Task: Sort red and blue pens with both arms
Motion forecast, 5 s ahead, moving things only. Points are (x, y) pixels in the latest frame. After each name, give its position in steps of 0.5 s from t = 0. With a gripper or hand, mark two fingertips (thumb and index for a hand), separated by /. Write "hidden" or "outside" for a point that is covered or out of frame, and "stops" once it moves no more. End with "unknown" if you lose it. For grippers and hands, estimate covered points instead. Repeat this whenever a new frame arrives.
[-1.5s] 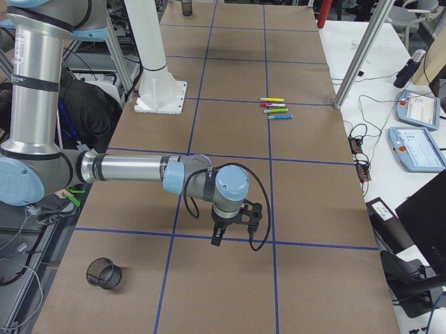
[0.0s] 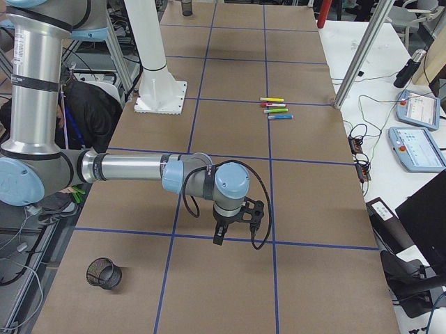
robot's left gripper: outside/(251, 5) outside/(252, 5) outside/(260, 4) (273, 5)/(269, 12) (280, 25)/(276, 31) (279, 40)/(274, 48) (281, 51)/(277, 59) (275, 67)/(273, 75) (269, 81)/(267, 90) (266, 90)/(265, 98) (264, 97)/(263, 104)
robot's right gripper: (226, 214)/(219, 239) (227, 213)/(220, 238) (243, 208)/(239, 232) (269, 198)/(269, 221) (286, 174)/(289, 194) (287, 167)/(292, 187) (285, 160)/(290, 180) (285, 155)/(288, 172) (277, 142)/(280, 158) (276, 132)/(279, 148) (276, 129)/(278, 145)

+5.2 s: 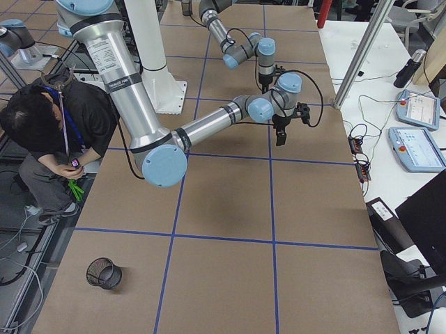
hand on the left: (75, 169)/(79, 175) (76, 170)/(80, 175) (76, 171)/(81, 177) (77, 180)/(82, 189) (75, 181)/(79, 191) (71, 180)/(74, 190) (68, 178)/(68, 187) (64, 175)/(63, 185) (62, 174)/(61, 184) stops
hand on the right: (72, 167)/(71, 175) (72, 167)/(71, 176) (72, 168)/(72, 177) (66, 174)/(70, 184) (65, 174)/(69, 185) (61, 175)/(65, 185) (56, 177)/(59, 185) (51, 178)/(53, 185) stops
robot's left gripper: (264, 98)/(264, 105) (266, 100)/(265, 106) (265, 102)/(265, 107) (265, 103)/(264, 107) (264, 104)/(264, 108) (263, 105)/(263, 107) (264, 104)/(264, 106) (268, 96)/(269, 98) (272, 86)/(273, 87) (283, 70)/(284, 72) (286, 66)/(287, 67)
robot's right gripper: (275, 129)/(278, 145) (275, 129)/(278, 145) (275, 129)/(278, 145) (275, 129)/(278, 145) (274, 128)/(276, 144) (274, 128)/(276, 144) (274, 127)/(277, 143) (275, 125)/(278, 142) (275, 123)/(278, 139) (279, 116)/(283, 130) (277, 105)/(279, 118)

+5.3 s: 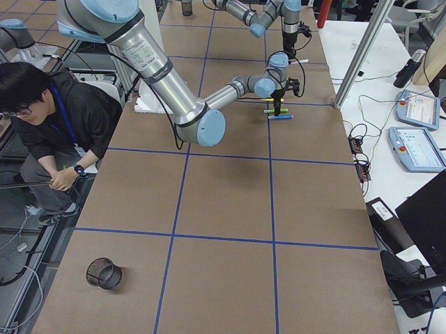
blue pen: (280, 117) (280, 117) (280, 117) (280, 117) (280, 117) (281, 115) (281, 114) (282, 115) (282, 128) (280, 143) (273, 166)
white pen with red cap: (296, 61) (296, 61) (297, 61) (297, 61) (298, 61) (298, 60) (298, 60) (296, 57) (290, 42) (286, 32) hidden
robot's left gripper: (287, 65)/(288, 66) (287, 64)/(288, 66) (287, 64)/(288, 66) (287, 64)/(288, 65) (288, 63)/(289, 64) (288, 62)/(289, 64) (288, 62)/(289, 64) (286, 60)/(287, 62) (284, 48)/(285, 50) (275, 29)/(275, 30) (267, 13)/(267, 15)
robot's right gripper: (275, 104)/(276, 116) (274, 112)/(275, 120) (273, 115)/(273, 122) (270, 114)/(271, 121) (270, 116)/(271, 122) (269, 117)/(270, 121) (270, 116)/(270, 118) (271, 108)/(271, 110) (274, 119)/(274, 121) (265, 139)/(265, 142) (256, 162)/(256, 164)

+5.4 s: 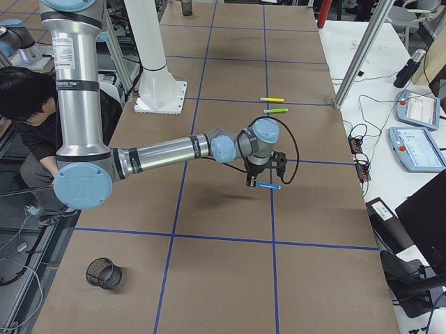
blue pen: (267, 185) (245, 203) (223, 221) (202, 234) (182, 234) (164, 234) (155, 237) (148, 240) (147, 240) stops
robot's left gripper: (259, 2)/(259, 3) outside outside outside outside outside outside outside outside outside outside
robot's right gripper: (249, 181)/(249, 185) (239, 205)/(239, 209) (212, 225)/(212, 229) (179, 225)/(178, 230) (165, 223)/(164, 228) (155, 228)/(154, 233) (143, 233)/(142, 238) (139, 234)/(138, 239) (139, 234)/(137, 239) stops

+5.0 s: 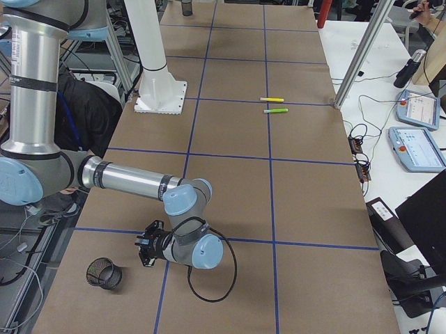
blue pen: (148, 244) (148, 245) (148, 246) (148, 246) (148, 246) (148, 247) (145, 248) (136, 251) (112, 259) (94, 264) hidden
robot's right gripper: (139, 238)/(138, 243) (139, 238)/(138, 243) (140, 239)/(138, 244) (140, 239)/(139, 244) (140, 241)/(139, 245) (140, 241)/(138, 246) (138, 241)/(137, 246) (129, 243)/(128, 249) (106, 251)/(104, 257) (83, 254)/(80, 259) (73, 251)/(70, 256)

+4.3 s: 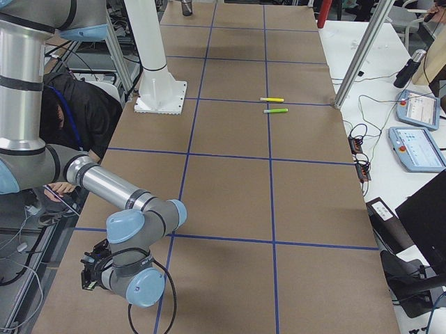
blue pen: (94, 264) hidden hidden hidden hidden hidden hidden hidden (102, 271) stops
robot's right gripper: (89, 254)/(86, 260) (75, 252)/(72, 257) (71, 251)/(68, 257) (71, 253)/(67, 258) (70, 257)/(67, 262) (72, 258)/(68, 263) (81, 258)/(75, 265) (94, 252)/(73, 277) (118, 261)/(101, 289) (156, 264)/(146, 294) (201, 257)/(195, 286)

